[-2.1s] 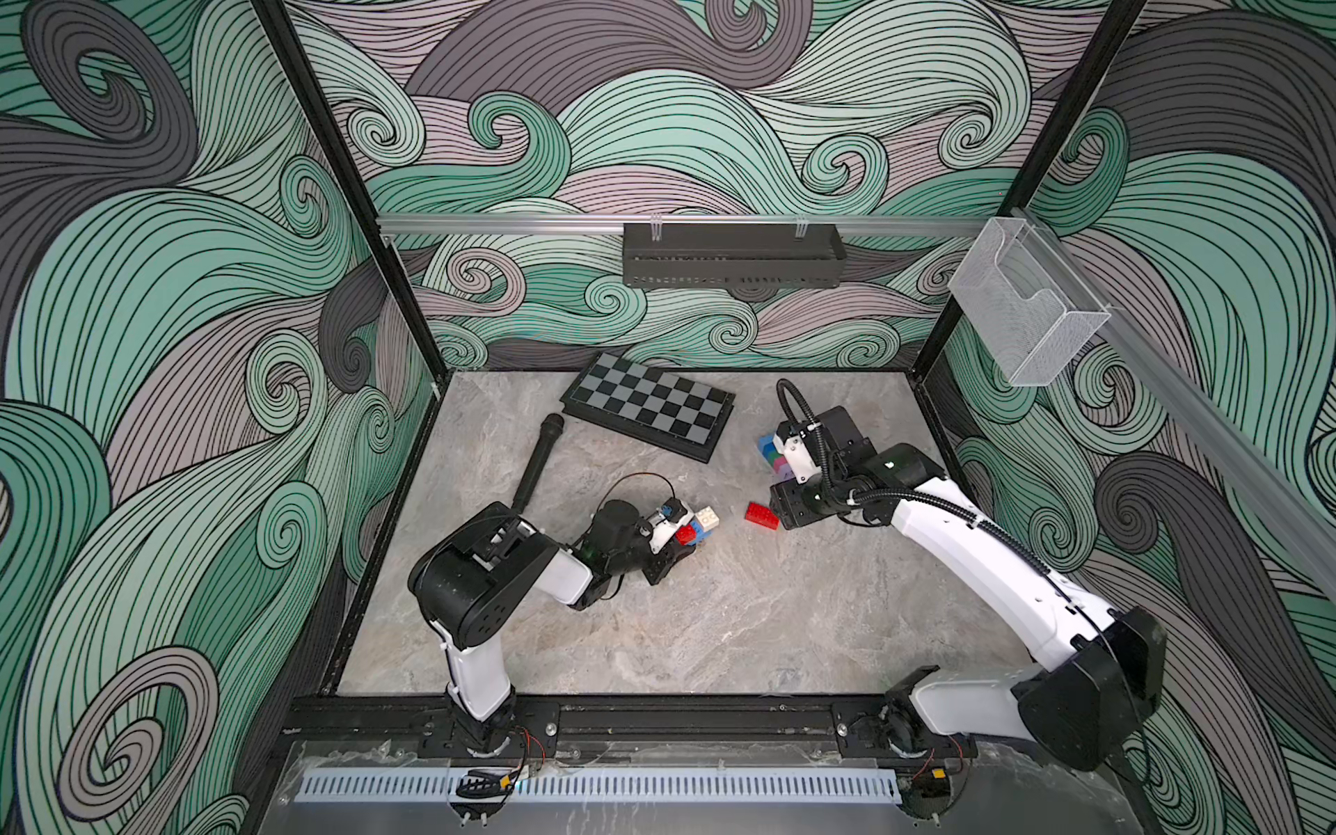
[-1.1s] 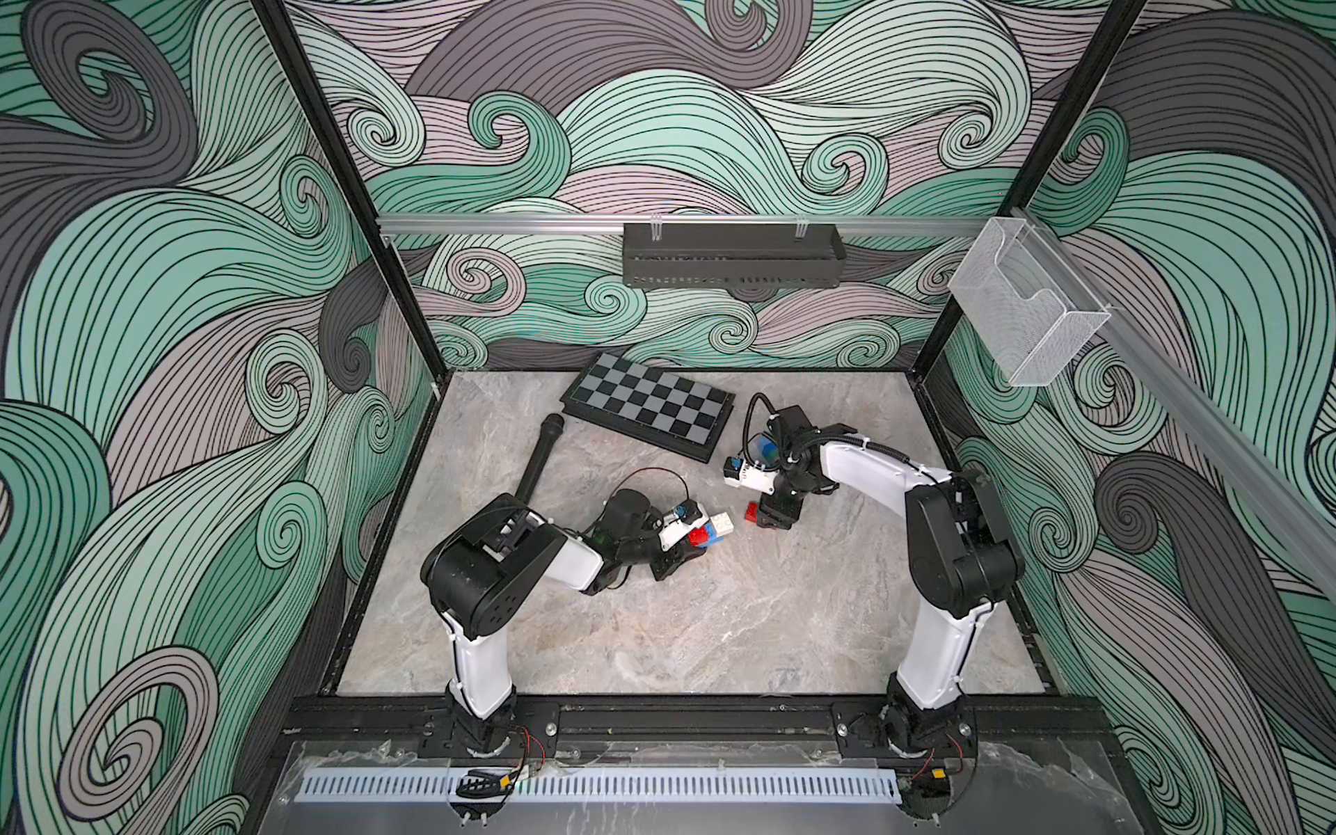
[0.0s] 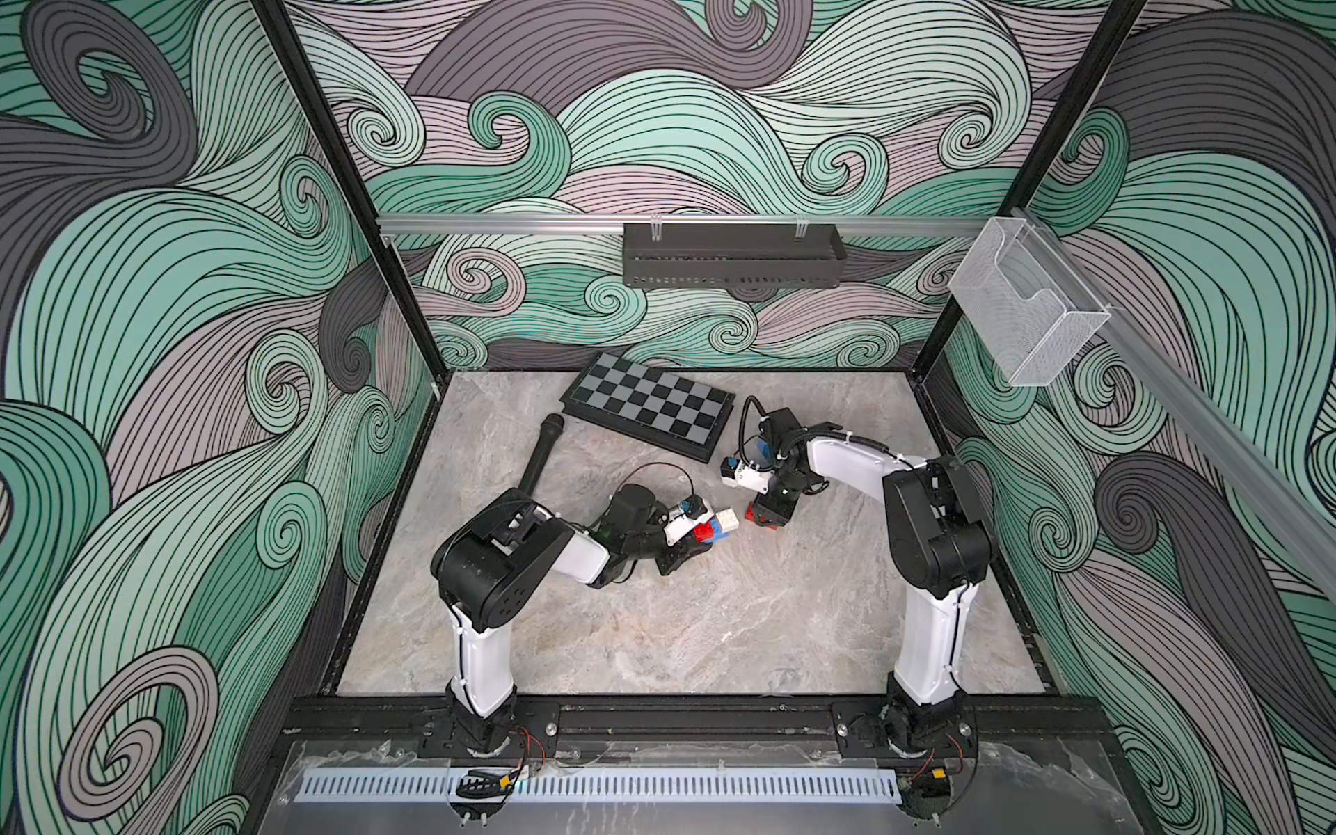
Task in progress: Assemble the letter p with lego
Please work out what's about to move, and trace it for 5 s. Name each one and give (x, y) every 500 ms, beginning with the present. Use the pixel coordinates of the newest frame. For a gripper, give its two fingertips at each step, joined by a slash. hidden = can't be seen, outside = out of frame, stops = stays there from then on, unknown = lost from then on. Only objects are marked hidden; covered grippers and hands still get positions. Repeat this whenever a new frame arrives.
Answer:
red lego brick: (762, 514) (764, 511) (787, 482) (784, 486) (772, 489) (754, 496) (743, 509) stops
red, blue and white lego assembly: (714, 528) (716, 526) (726, 520) (736, 518) stops
robot's right gripper: (759, 523)/(767, 506) (762, 516)/(767, 504) (784, 490)/(790, 477) (784, 496)/(787, 481) (771, 500)/(771, 485) (756, 504)/(751, 488) (751, 521)/(744, 506) stops

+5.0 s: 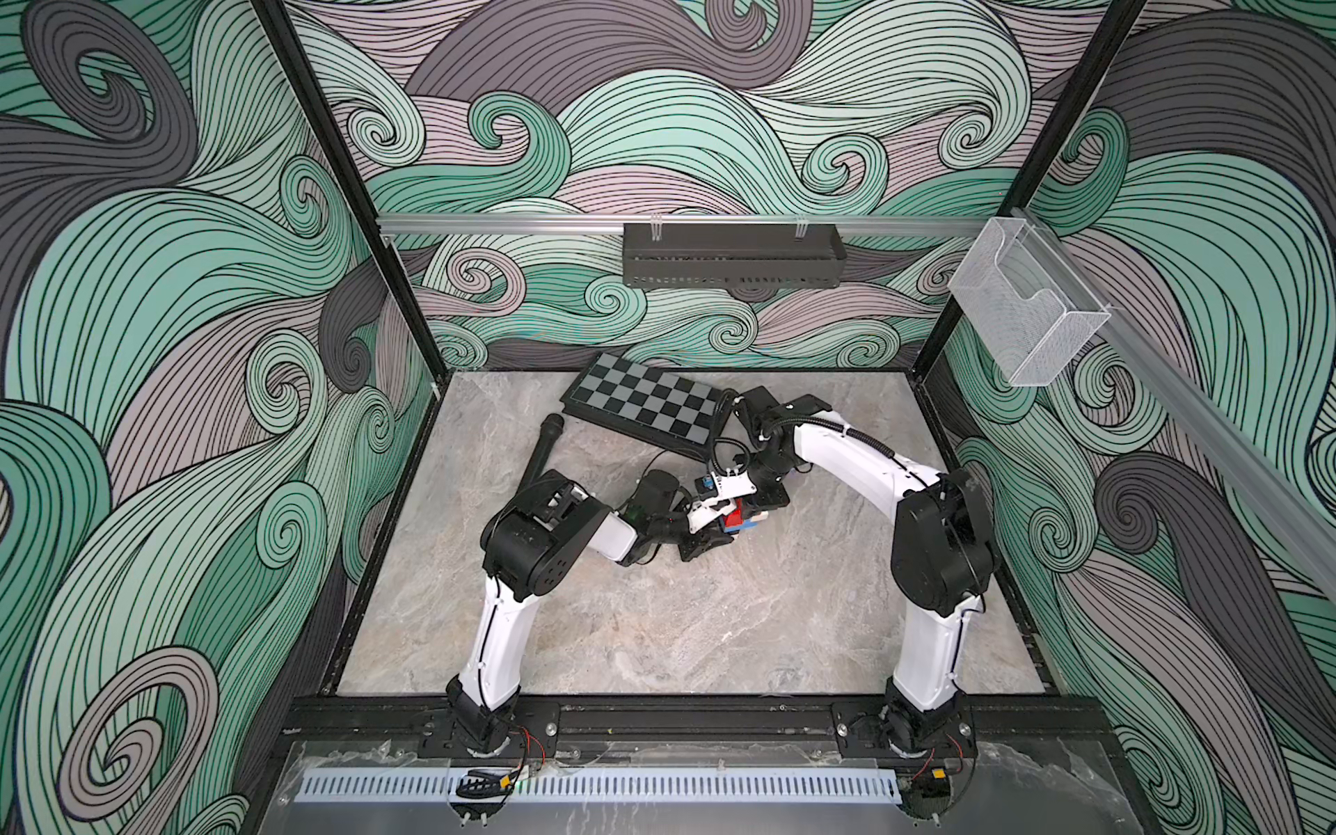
red lego brick: (741, 509) (743, 509) (743, 509) (748, 506) (740, 497) (737, 453) (741, 466) (735, 457) (728, 455) stops
red, blue and white lego assembly: (743, 518) (743, 518) (743, 518) (743, 515) (734, 509) (735, 468) (743, 476) (739, 466) stops
robot's left gripper: (725, 527)/(730, 542) (725, 527)/(730, 541) (725, 527)/(730, 541) (726, 525)/(731, 540) (716, 528)/(723, 541) (728, 500)/(739, 505) (745, 511)/(756, 507) (747, 500)/(756, 493) (743, 501)/(760, 488) (721, 500)/(752, 482) (632, 476)/(680, 474)
robot's right gripper: (745, 517)/(739, 502) (745, 519)/(739, 504) (745, 519)/(739, 505) (755, 521)/(745, 491) (787, 466)/(816, 416) (819, 465)/(873, 461) (816, 469)/(865, 474) (811, 474)/(859, 478) stops

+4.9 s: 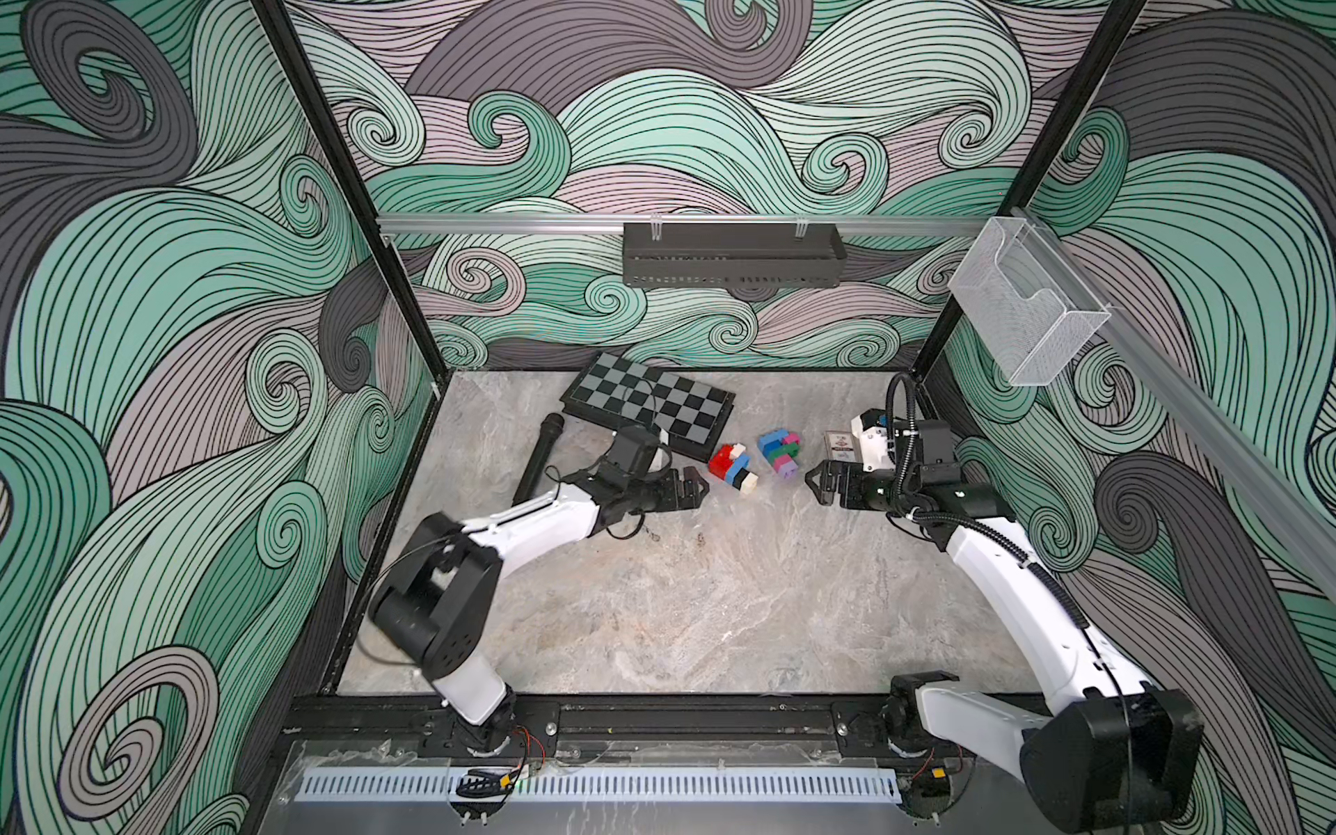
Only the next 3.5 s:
robot's left gripper: (661, 493)/(705, 488) (469, 491)/(526, 479) (489, 489)/(537, 484) stops
robot's right gripper: (807, 478)/(854, 482) (843, 503)/(897, 508) (811, 493)/(860, 488) (816, 470)/(864, 466) (815, 470)/(864, 466) (820, 463)/(874, 456) (823, 477)/(873, 477) (817, 475)/(867, 473)

